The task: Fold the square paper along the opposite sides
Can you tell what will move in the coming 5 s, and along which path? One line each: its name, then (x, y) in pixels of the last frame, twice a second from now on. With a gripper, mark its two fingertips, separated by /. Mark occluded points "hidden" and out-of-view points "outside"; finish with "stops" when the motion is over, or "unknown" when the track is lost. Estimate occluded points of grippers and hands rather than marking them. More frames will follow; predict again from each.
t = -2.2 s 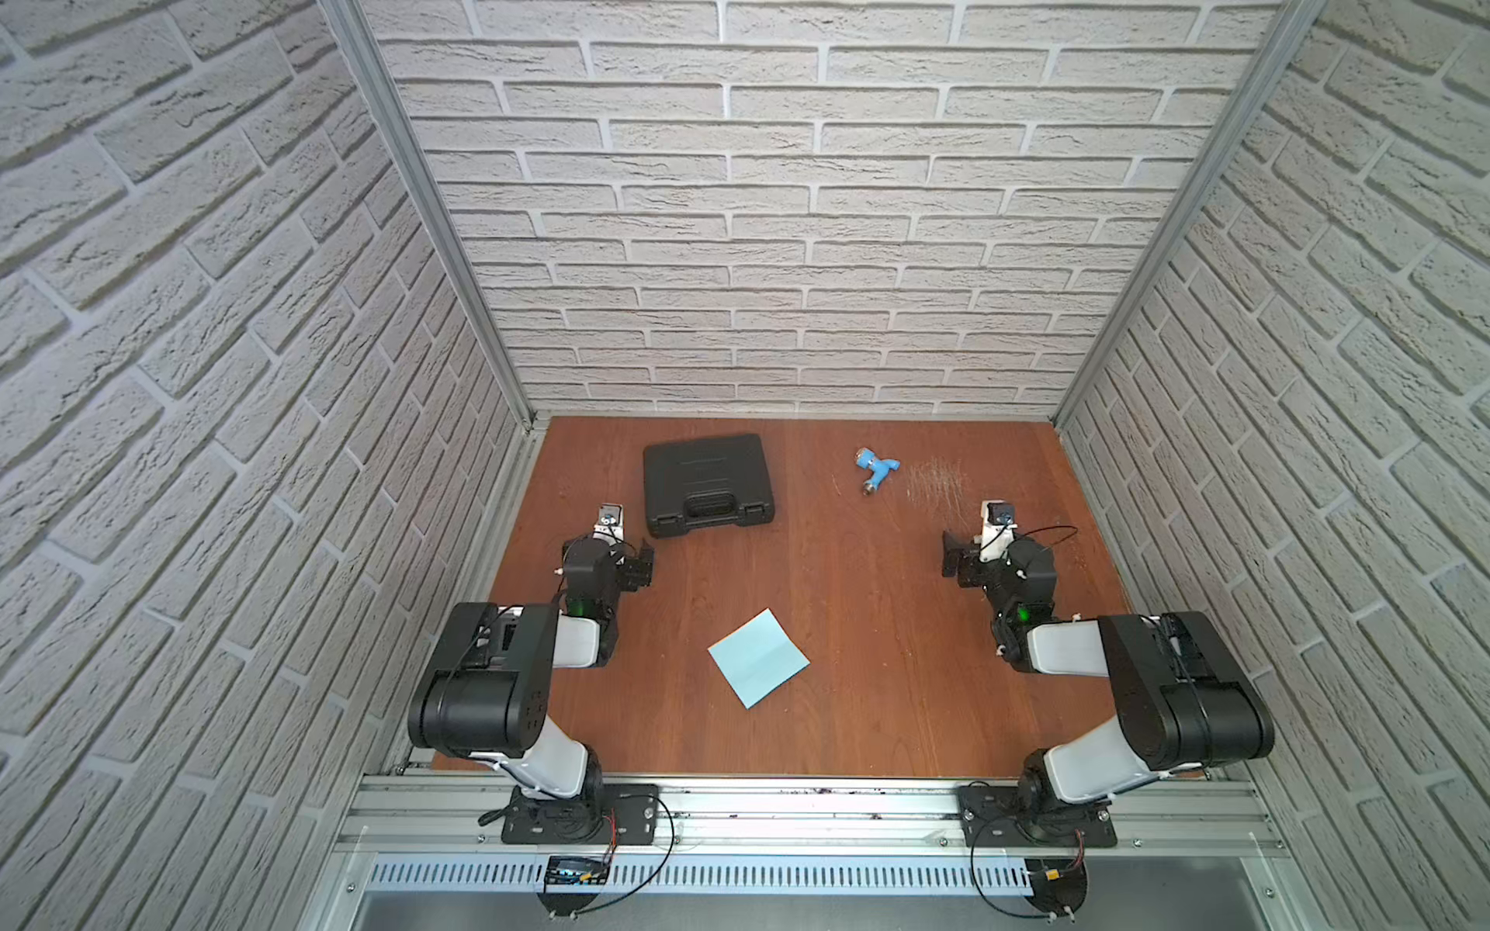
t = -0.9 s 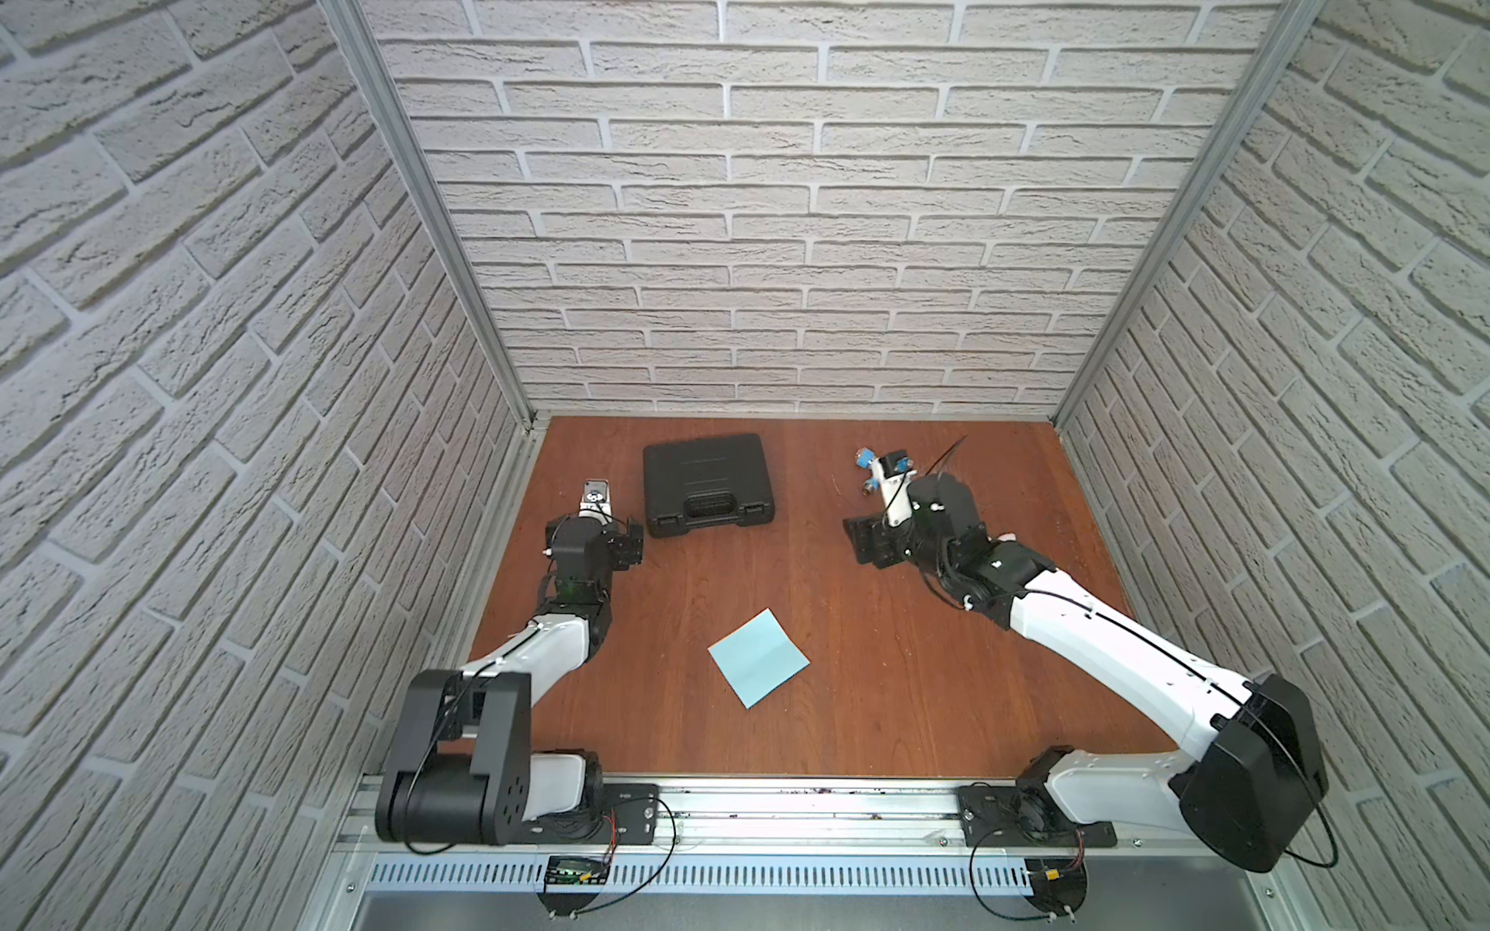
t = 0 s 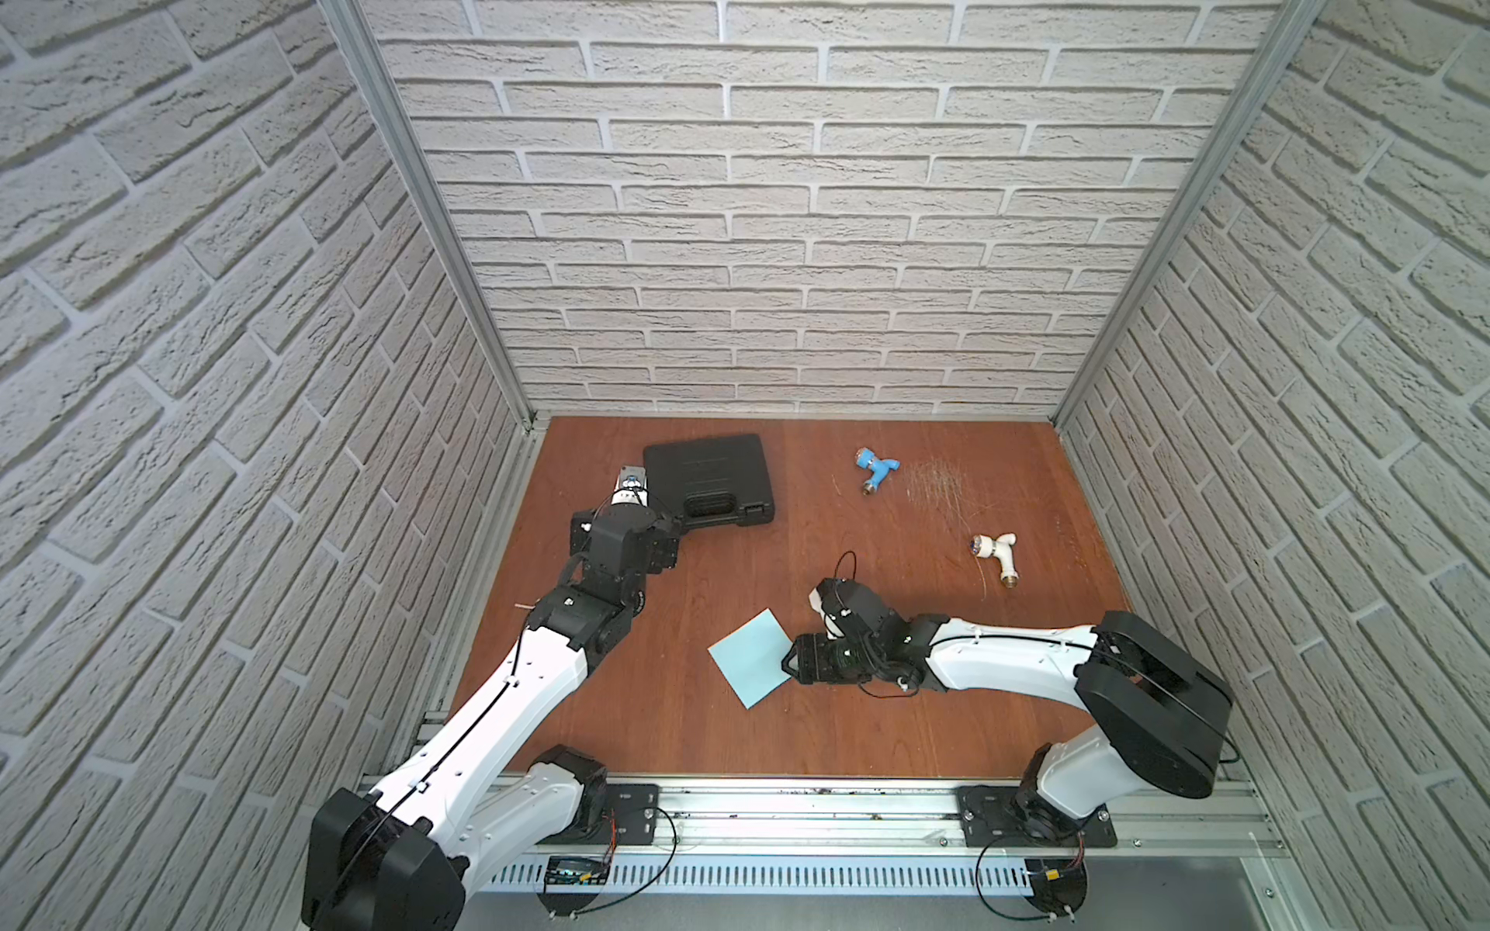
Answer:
light blue square paper: (759, 659) (740, 656) (752, 647) (803, 554) (803, 542) (803, 531) (804, 526) (805, 524) (805, 521) (802, 517) (803, 505)
robot's left gripper: (598, 515)/(661, 512) (608, 519)/(670, 519) (653, 524)/(711, 532) (738, 510)/(774, 541) (746, 497)/(768, 540) (755, 508)/(761, 560) (764, 509)/(782, 556) (757, 504)/(773, 534) (764, 516)/(771, 531) (769, 521)/(770, 522) (767, 510)/(767, 511)
robot's right gripper: (784, 664)/(816, 666) (775, 660)/(784, 661) (785, 639)/(785, 639) (825, 559)/(825, 558) (842, 549)/(842, 549) (844, 519)/(844, 519) (838, 509)/(838, 509) (838, 510)/(838, 509) (838, 510)/(838, 509) (837, 510)/(838, 510) (849, 535)/(880, 478)

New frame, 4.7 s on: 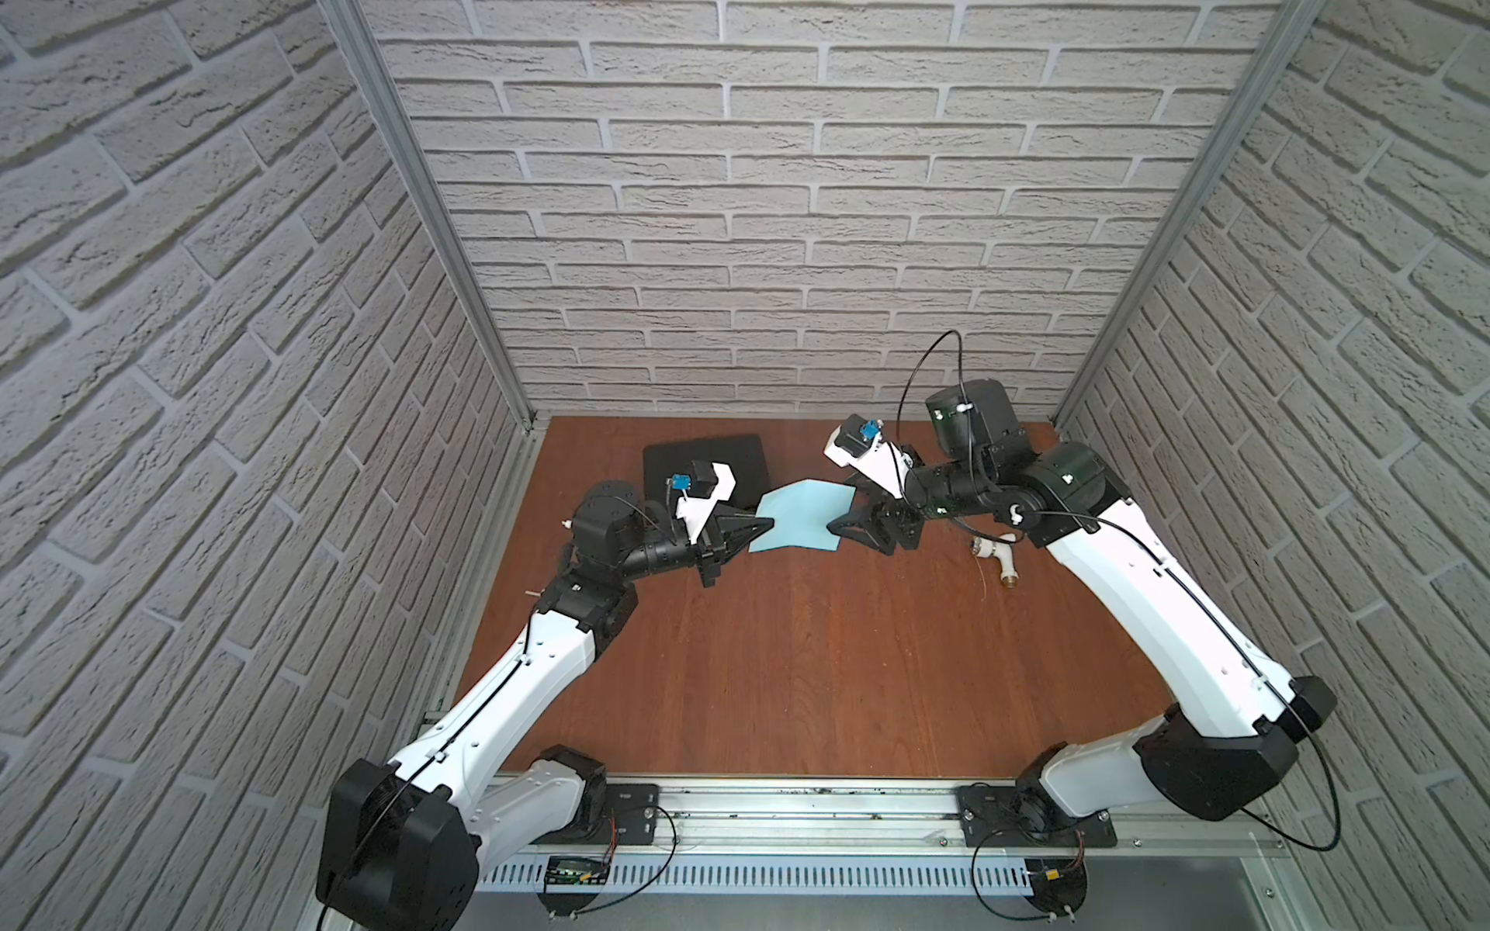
light blue square paper: (801, 514) (805, 496) (810, 484) (813, 475) (813, 472) (812, 479) (812, 483) (812, 484) (812, 484) (800, 448) (805, 464)
robot's left gripper: (771, 521)/(772, 522) (775, 505)/(775, 506) (782, 502)/(783, 503) (782, 490)/(795, 516) (785, 473)/(799, 497) (783, 472)/(794, 489) (782, 474)/(786, 480) (778, 472)/(783, 480) (779, 476)/(779, 477) (773, 436)/(773, 438) (774, 455)/(775, 455)
robot's right gripper: (832, 527)/(849, 485) (855, 510)/(881, 463) (851, 486)/(856, 474) (852, 481)/(852, 481) (855, 484)/(855, 484) (854, 490)/(854, 489) (854, 492)/(854, 491) (854, 492)/(854, 491) (854, 492)/(854, 492) (871, 502)/(883, 457) (883, 468)/(892, 436)

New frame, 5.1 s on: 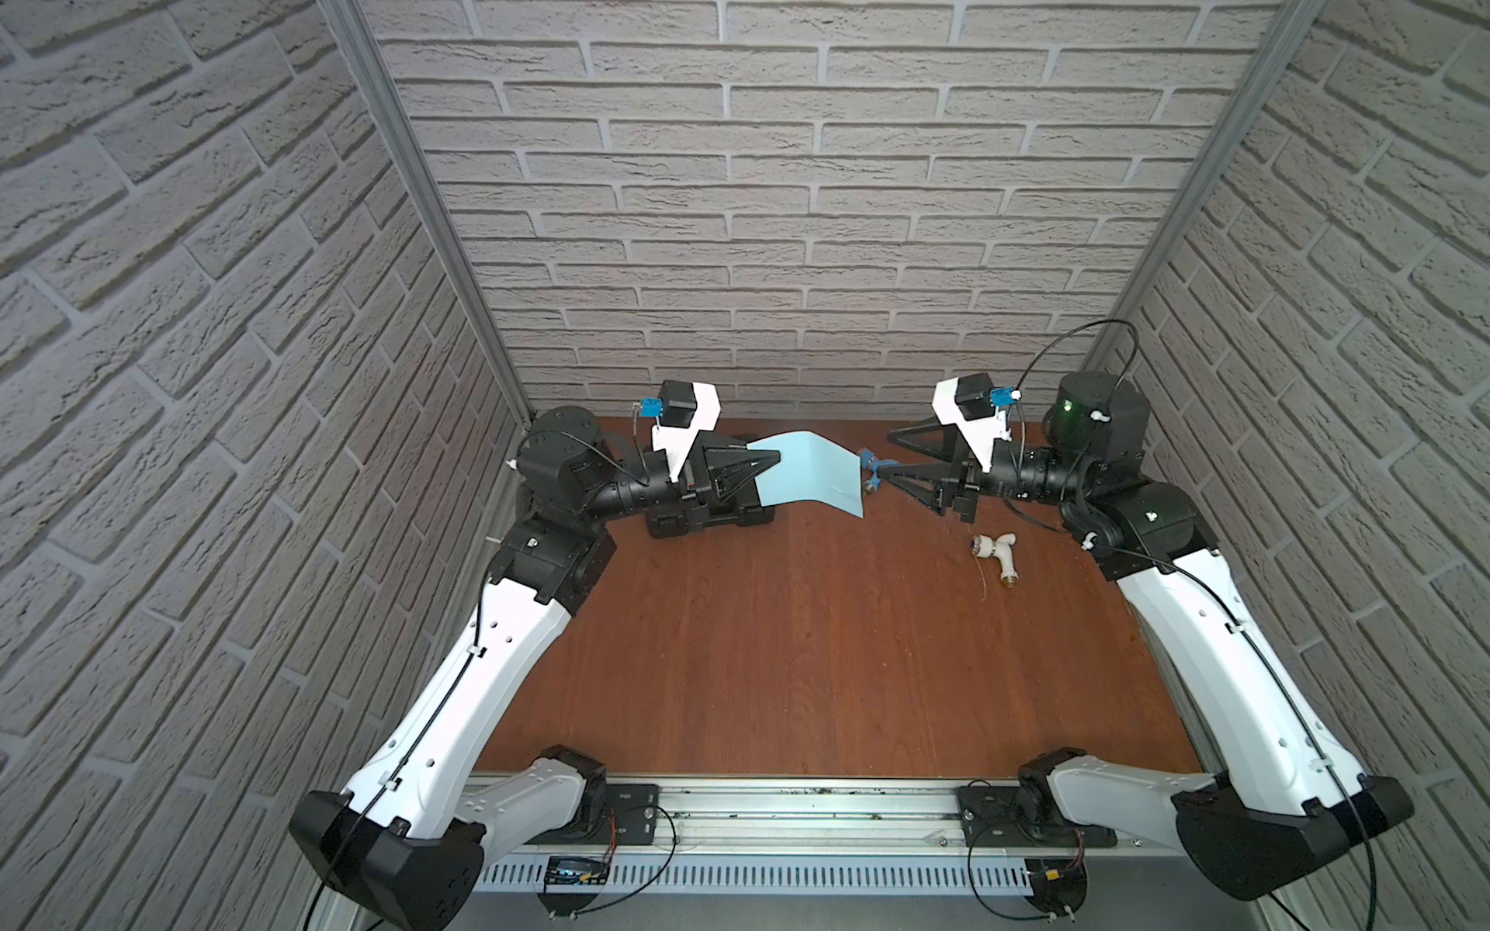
robot's left gripper: (776, 452)/(776, 453) (794, 449)/(794, 450) (796, 448)/(796, 449) (809, 458)/(809, 459) stops
robot's right gripper: (879, 470)/(888, 438) (866, 486)/(872, 449) (848, 503)/(852, 464) (834, 506)/(838, 467) (828, 510)/(831, 472) (820, 520)/(821, 481) (815, 516)/(817, 487) stops

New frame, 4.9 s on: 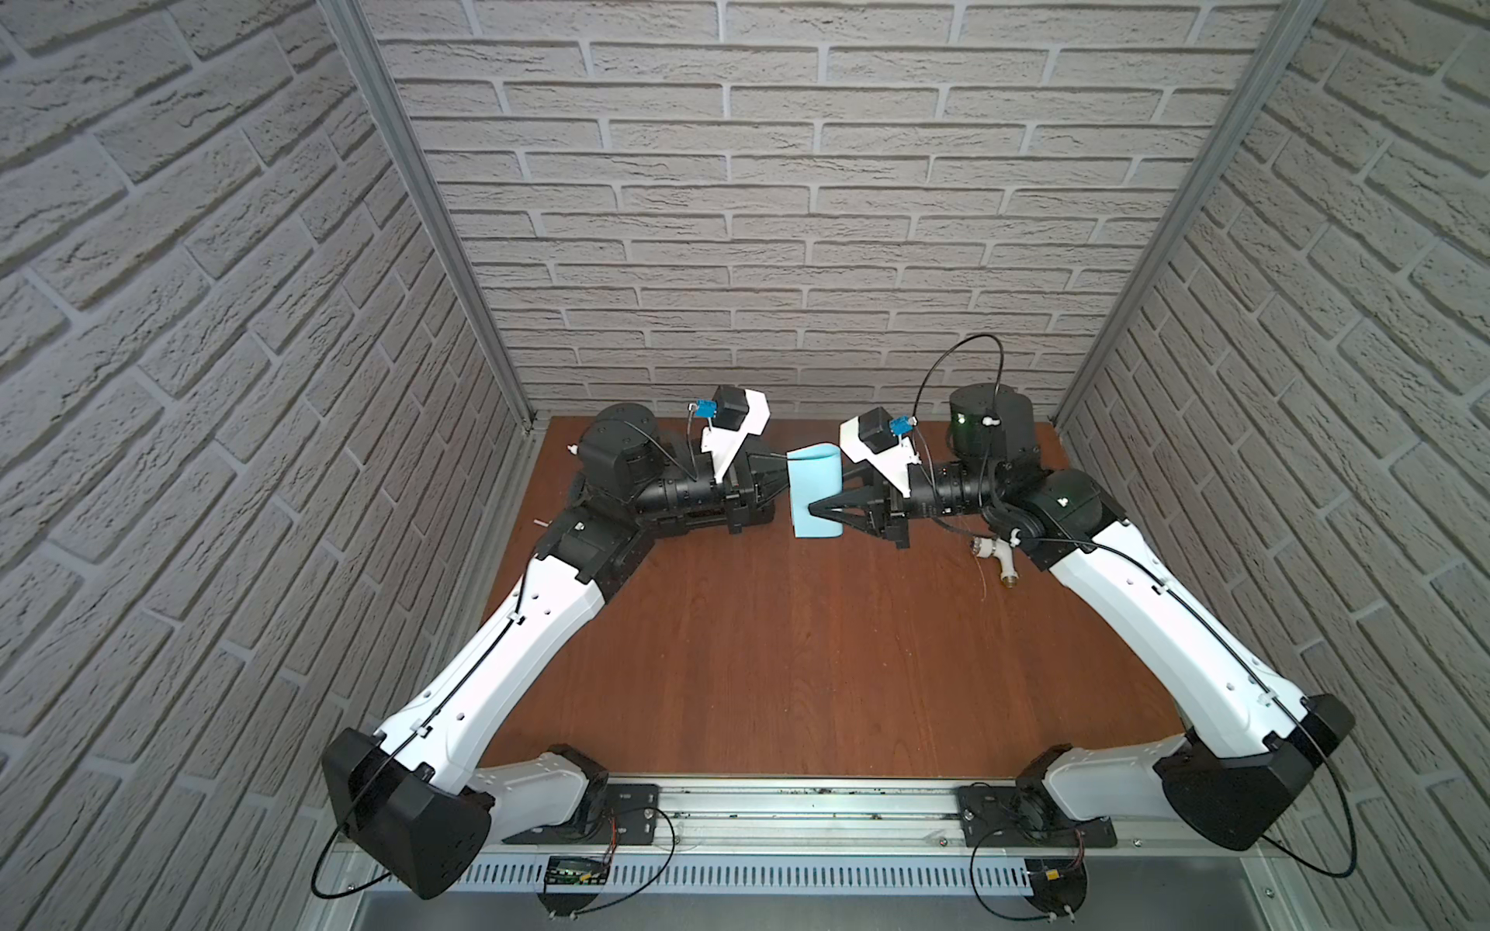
light blue square paper: (815, 491) (815, 489) (815, 489) (817, 479) (820, 465) (822, 451) (820, 452) (819, 455) (817, 456) (817, 459) (810, 469)
robot's left gripper: (814, 465)/(815, 466) (814, 465)/(815, 466) (814, 465)/(815, 466) (765, 410)/(800, 463) (724, 424)/(763, 471) (784, 447)/(809, 492) (788, 470)/(806, 526) (797, 457)/(819, 508) (807, 467)/(816, 490) (812, 478)/(814, 485) (799, 503)/(799, 504)
robot's right gripper: (811, 509)/(812, 495) (812, 506)/(812, 497) (812, 505)/(812, 499) (812, 503)/(812, 500) (815, 487)/(815, 483) (814, 474)/(814, 469) (812, 472)/(812, 468) (811, 476)/(811, 472) (810, 478)/(811, 474) (807, 488)/(808, 472) (825, 493)/(832, 447)

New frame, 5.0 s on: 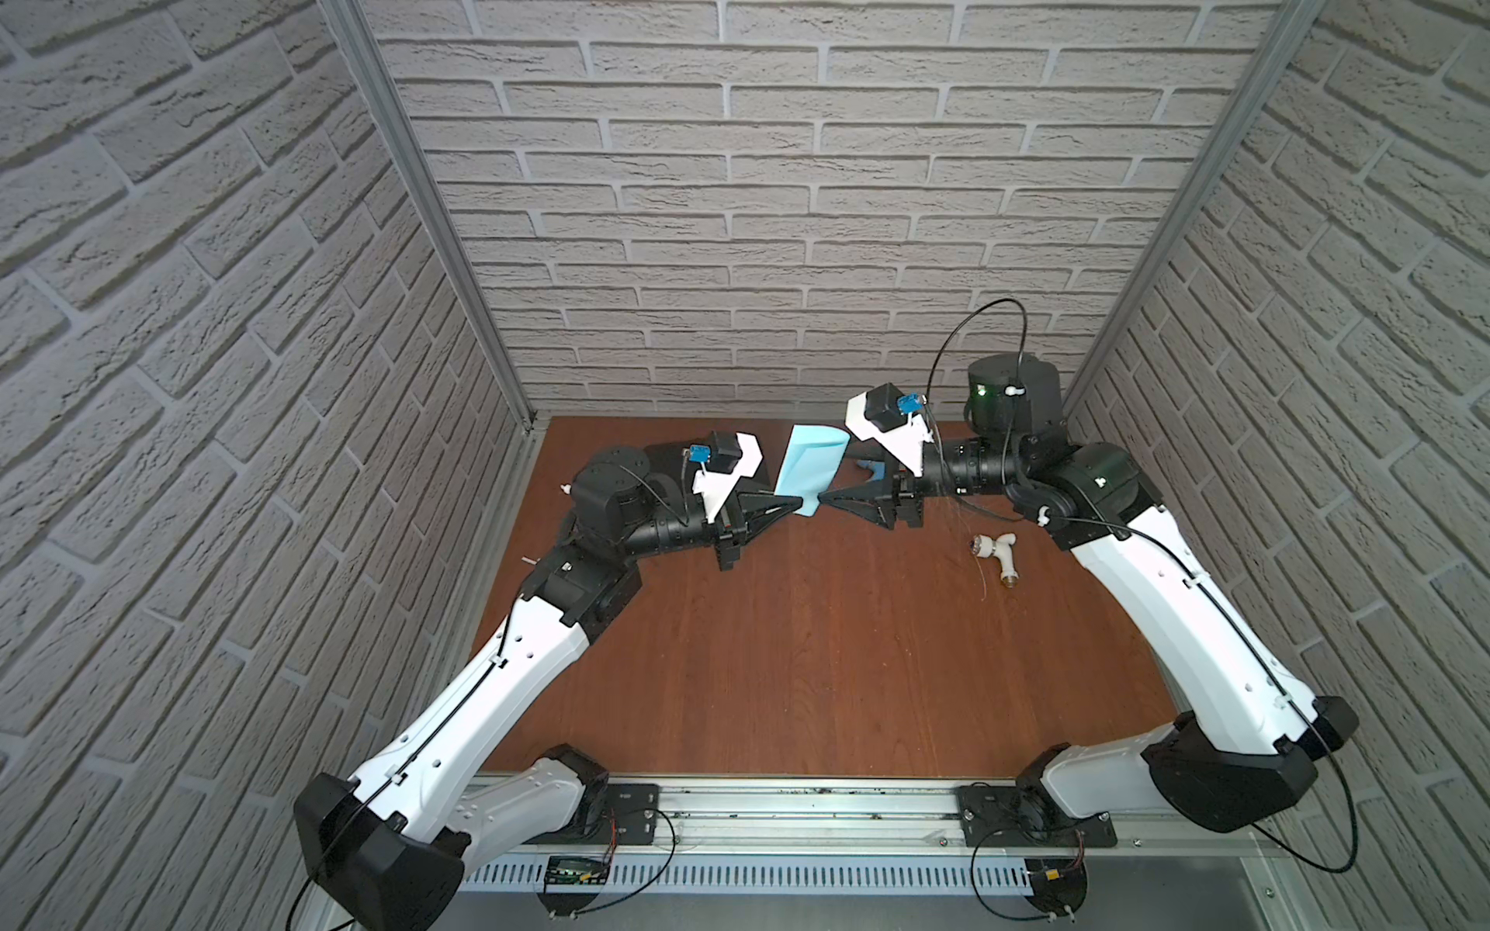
light blue square paper: (810, 468) (810, 490) (815, 504) stops
robot's left gripper: (800, 502)/(800, 503) (799, 523)/(799, 524) (802, 536)/(803, 537) (792, 530)/(792, 531) (801, 522)/(802, 523) (803, 530)/(804, 532) (805, 528)/(805, 529) (801, 512)/(812, 550) (792, 462)/(817, 526) (811, 475)/(826, 510) (812, 495)/(815, 504)
robot's right gripper: (823, 495)/(829, 451) (845, 473)/(846, 447) (844, 516)/(842, 451) (834, 527)/(830, 471) (825, 506)/(822, 473) (825, 498)/(824, 480) stops

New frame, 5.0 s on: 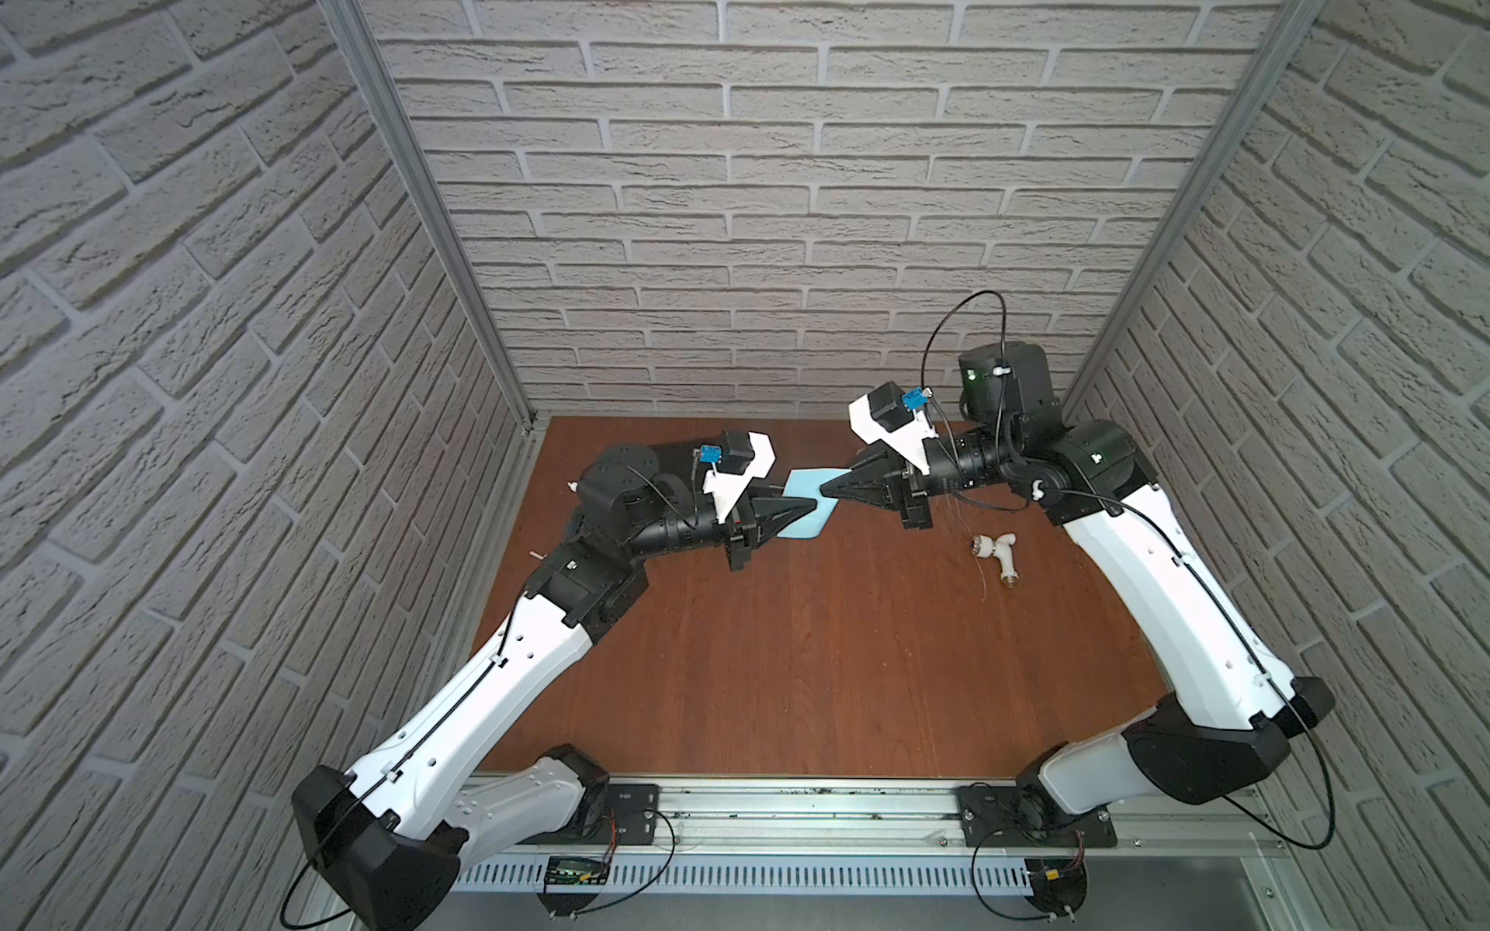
light blue square paper: (810, 503) (814, 499) (821, 492) (819, 490) (817, 487) (815, 486) (821, 480) (814, 475) (812, 472) stops
robot's left gripper: (812, 496)/(815, 504) (812, 501)/(814, 506) (809, 491)/(811, 495) (811, 492)/(812, 493) (810, 488)/(811, 489) (810, 486)/(810, 487) (808, 479)/(809, 480) (806, 474)/(807, 475) (805, 471)/(805, 473) stops

